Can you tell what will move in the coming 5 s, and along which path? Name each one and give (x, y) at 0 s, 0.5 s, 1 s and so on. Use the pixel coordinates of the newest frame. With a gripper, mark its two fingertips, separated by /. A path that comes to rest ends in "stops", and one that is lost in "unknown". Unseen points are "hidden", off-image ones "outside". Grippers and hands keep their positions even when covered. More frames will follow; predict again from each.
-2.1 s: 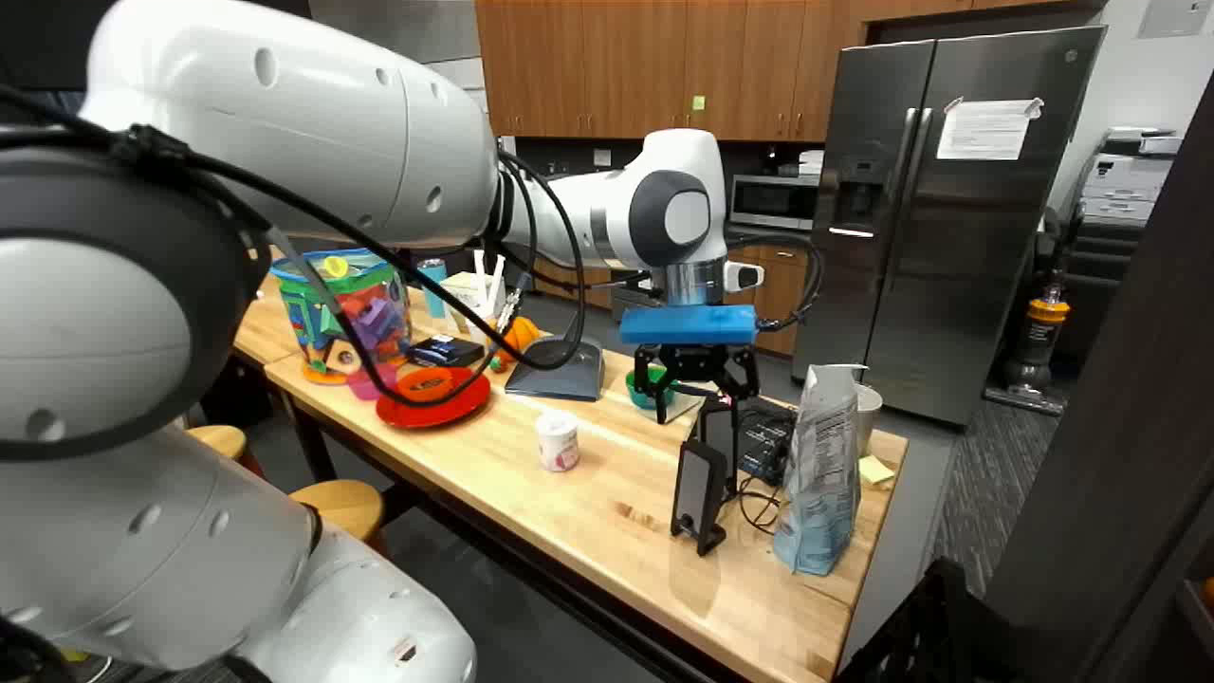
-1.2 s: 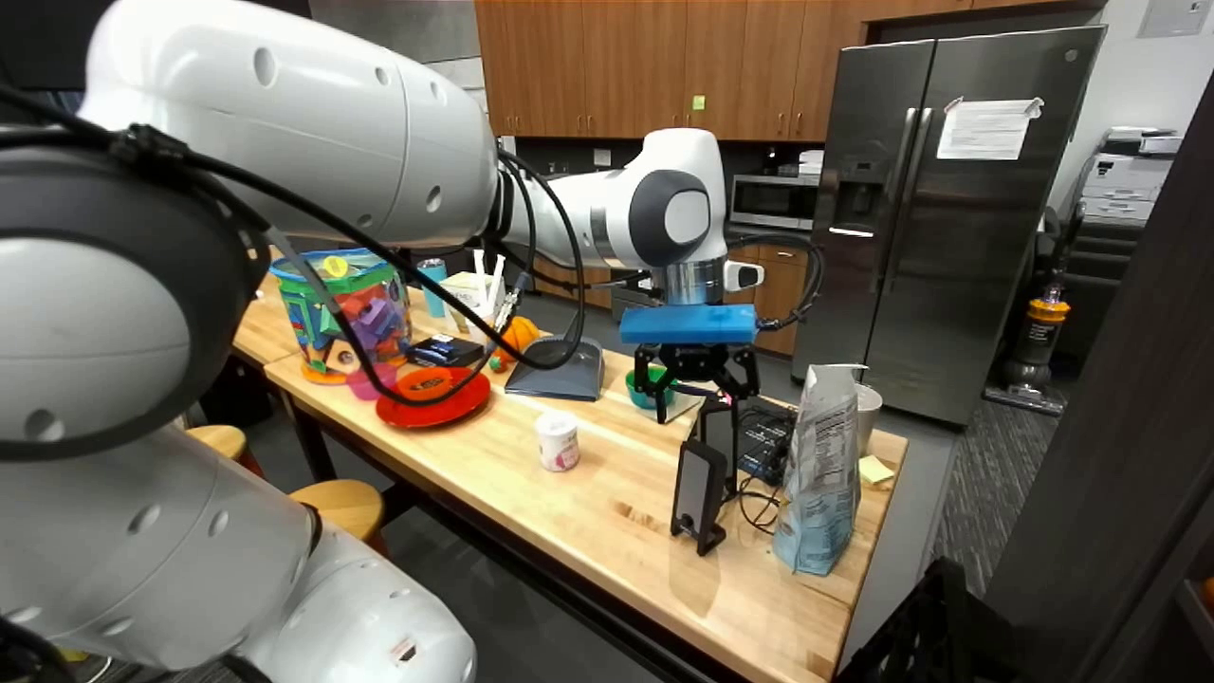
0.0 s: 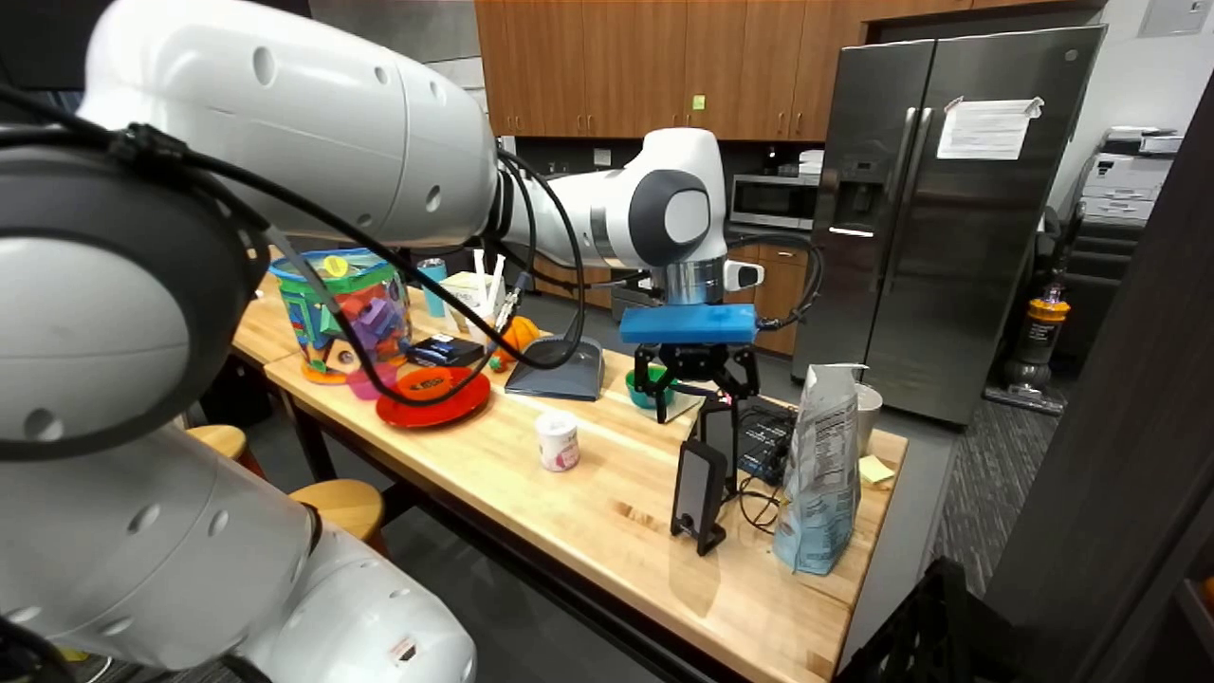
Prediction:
gripper: (732, 426)/(666, 423) (732, 426)/(666, 423) (732, 426)/(666, 423) (732, 426)/(665, 424) (736, 421)/(669, 425) (658, 426)/(598, 435) (518, 441)/(462, 453) (513, 447)/(459, 463) (537, 464)/(486, 474) (544, 471)/(495, 477) (560, 462)/(513, 469)

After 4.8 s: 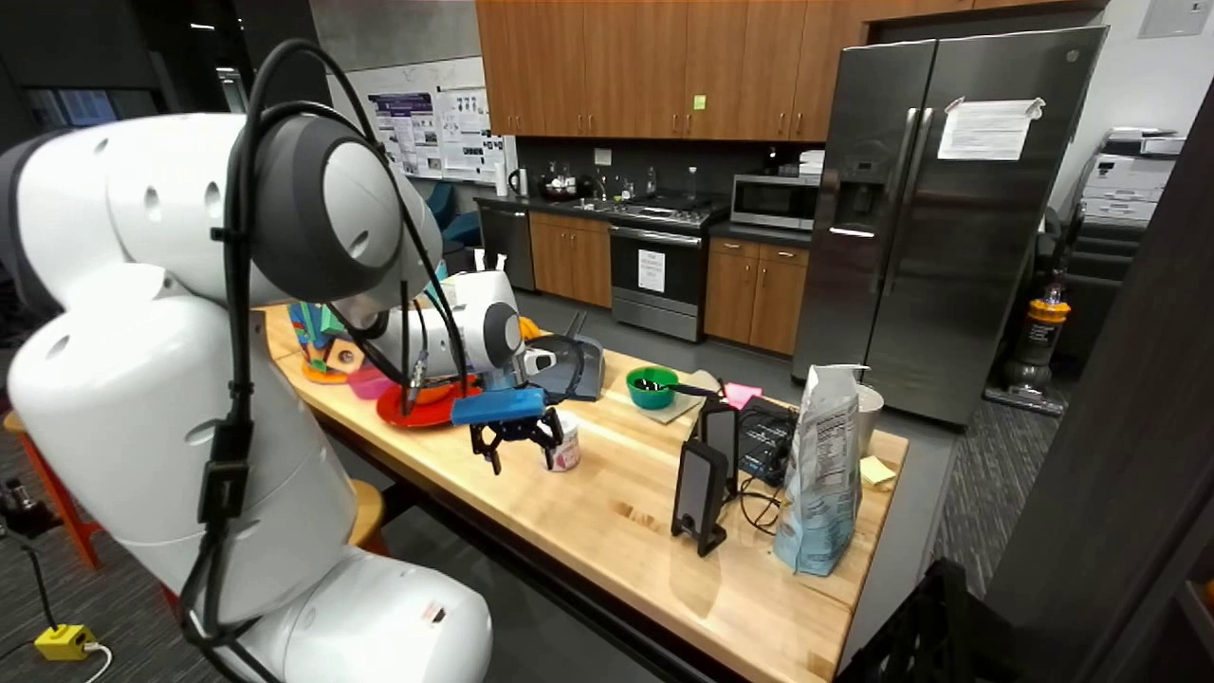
gripper: (550, 467)/(502, 473) (573, 456)/(528, 465) (578, 453)/(534, 461) (577, 438)/(533, 445) (566, 420)/(523, 428) (581, 414)/(540, 429) (598, 442)/(553, 456) (587, 479)/(538, 492) (578, 477)/(530, 488) (567, 451)/(521, 457) (544, 427)/(500, 433)

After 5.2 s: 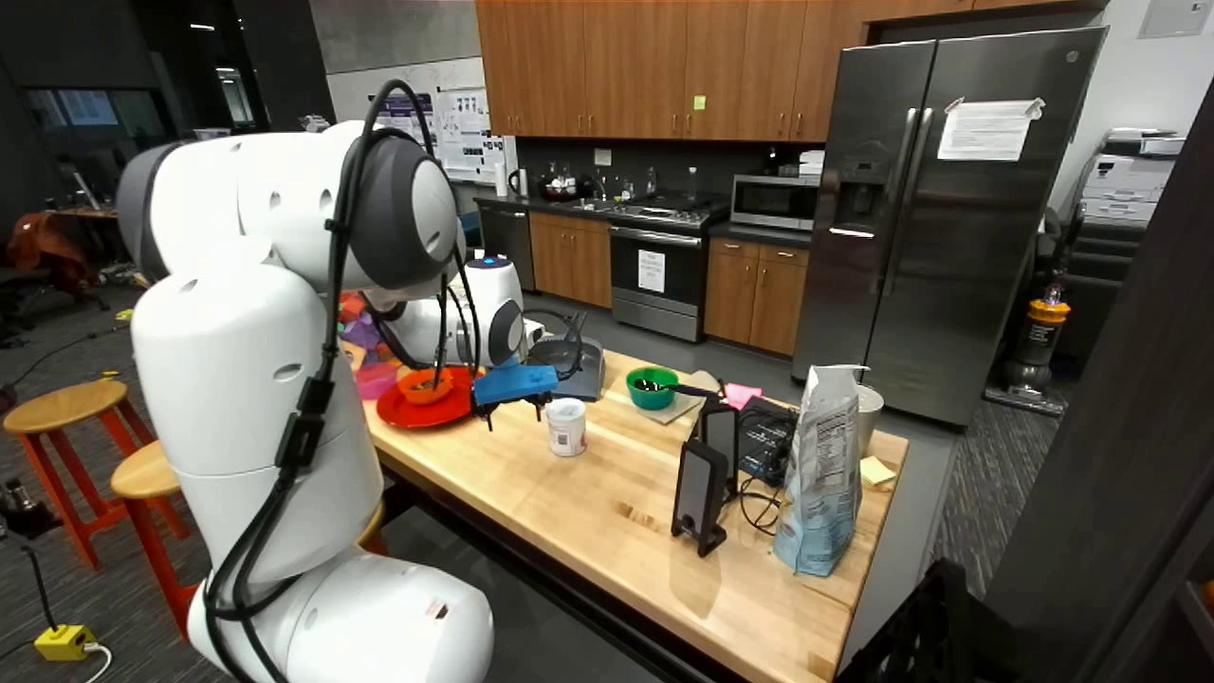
gripper: (537, 419)/(494, 428) (529, 439)/(484, 449) (566, 442)/(518, 455) (576, 451)/(530, 466) (569, 437)/(526, 454) (552, 414)/(512, 430) (537, 386)/(499, 405) (531, 408)/(490, 425) (557, 436)/(513, 455) (557, 450)/(513, 468) (554, 429)/(513, 447)

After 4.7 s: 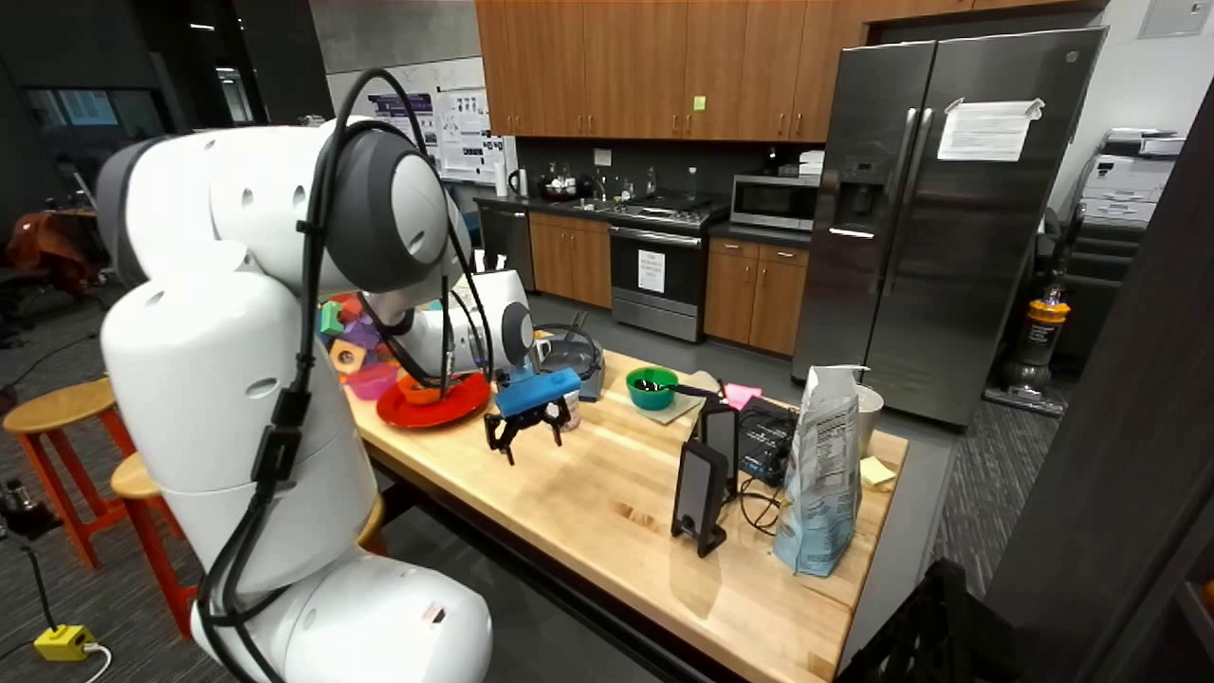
gripper: (557, 445)/(514, 462) (546, 411)/(506, 430) (529, 390)/(492, 409) (519, 411)/(480, 427) (558, 441)/(519, 460) (568, 431)/(532, 454) (565, 399)/(532, 422) (541, 384)/(508, 405) (551, 378)/(519, 399) (566, 405)/(529, 427) (553, 434)/(511, 453)

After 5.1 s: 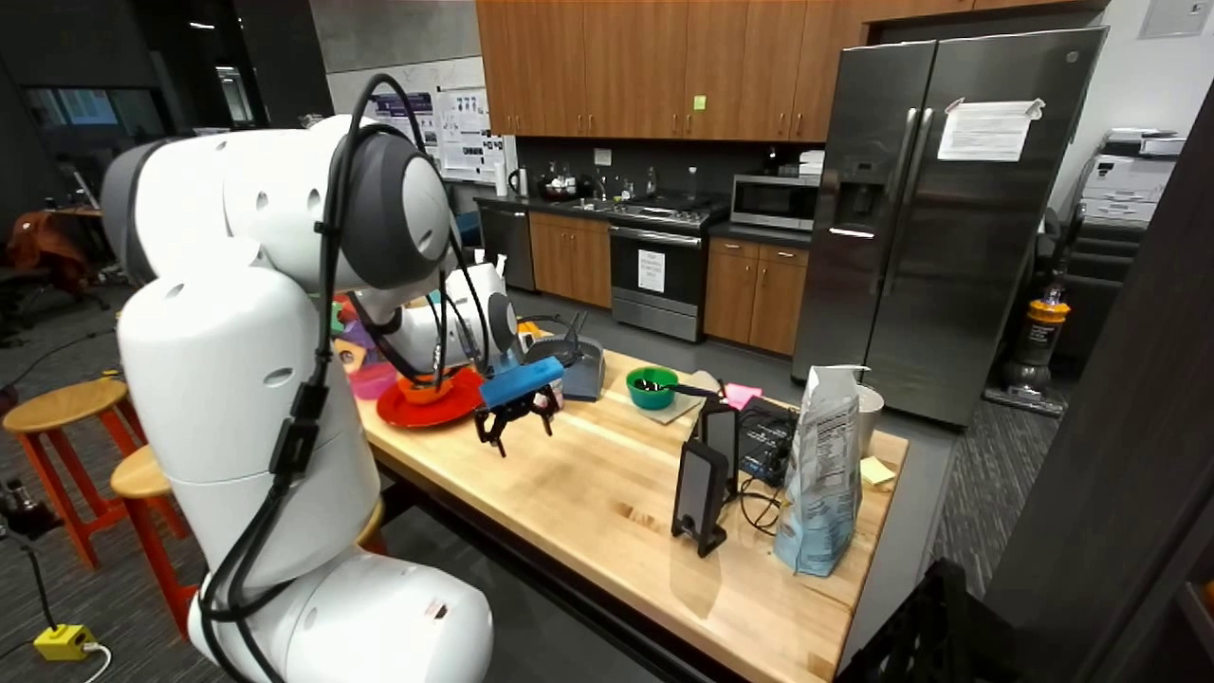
gripper: (548, 435)/(507, 454) (540, 425)/(500, 444) (535, 402)/(500, 421) (541, 369)/(510, 390) (544, 335)/(517, 359) (544, 334)/(517, 359) (546, 345)/(516, 367) (537, 357)/(500, 374) (516, 386)/(477, 401) (513, 410)/(474, 421) (512, 415)/(474, 424)

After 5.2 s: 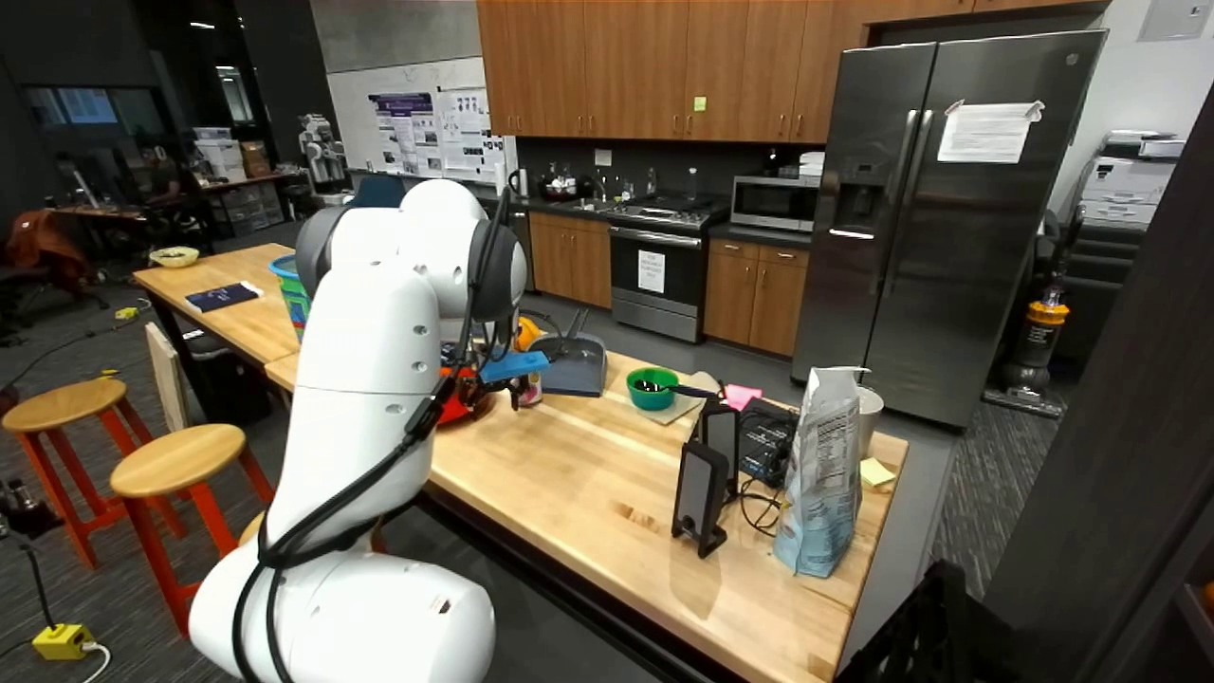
white cup with pink label: (524, 383) (514, 372) hidden hidden hidden hidden hidden hidden (505, 364) stops
gripper: (513, 409)/(477, 418) (524, 387)/(491, 399) (529, 376)/(497, 389) (532, 365)/(499, 376) (534, 355)/(500, 363) (549, 345)/(515, 352) (576, 340)/(543, 350) (564, 342)/(529, 351) (525, 347)/(488, 351) (487, 369)/(449, 372) (470, 381)/(431, 384)

